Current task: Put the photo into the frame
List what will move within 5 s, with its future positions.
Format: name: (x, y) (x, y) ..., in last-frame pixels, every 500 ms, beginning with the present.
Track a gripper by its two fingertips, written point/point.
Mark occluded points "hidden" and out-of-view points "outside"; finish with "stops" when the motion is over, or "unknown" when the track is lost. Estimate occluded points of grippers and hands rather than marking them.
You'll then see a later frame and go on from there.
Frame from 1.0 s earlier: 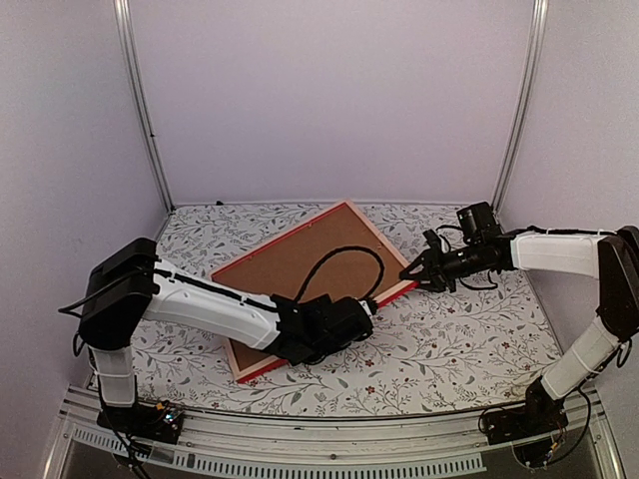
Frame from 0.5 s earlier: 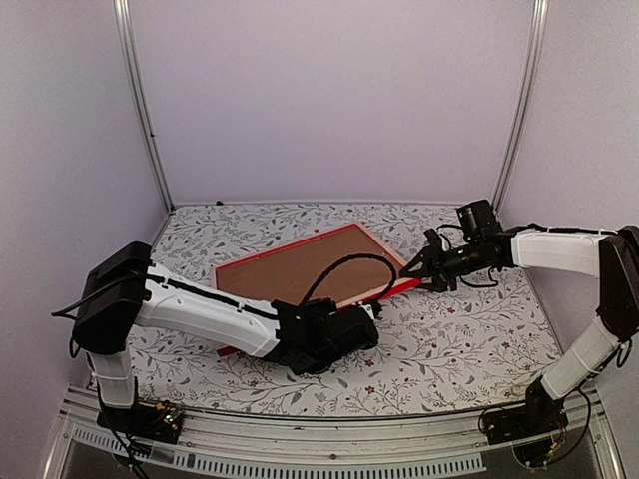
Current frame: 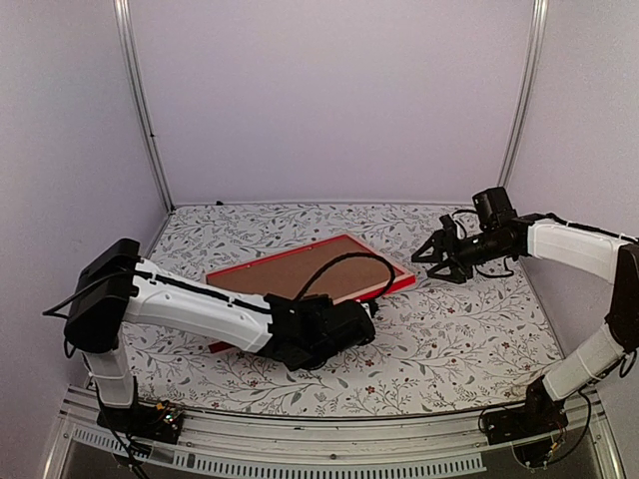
red picture frame with photo: (295, 280) (319, 256) (332, 191) (305, 217) (314, 271) (321, 286) (325, 300) (326, 314) stops
robot's left gripper: (319, 301)/(323, 311) (348, 238)/(353, 248) (339, 152)/(349, 159) (284, 170)/(291, 167) (284, 227)/(288, 222) (280, 254)/(283, 248) (271, 287)/(281, 270) (250, 308)/(271, 294) (213, 255)/(243, 247) (170, 223)/(209, 216) (161, 221)/(197, 217)
robot's right gripper: (413, 259)/(428, 274) (444, 234)/(460, 249) (447, 234)/(463, 249) (445, 246)/(461, 261) (444, 251)/(459, 266) (432, 259)/(448, 273) (418, 271)/(435, 283) (416, 274)/(433, 286) (428, 263)/(451, 270) (446, 230)/(481, 233) (457, 228)/(492, 230)

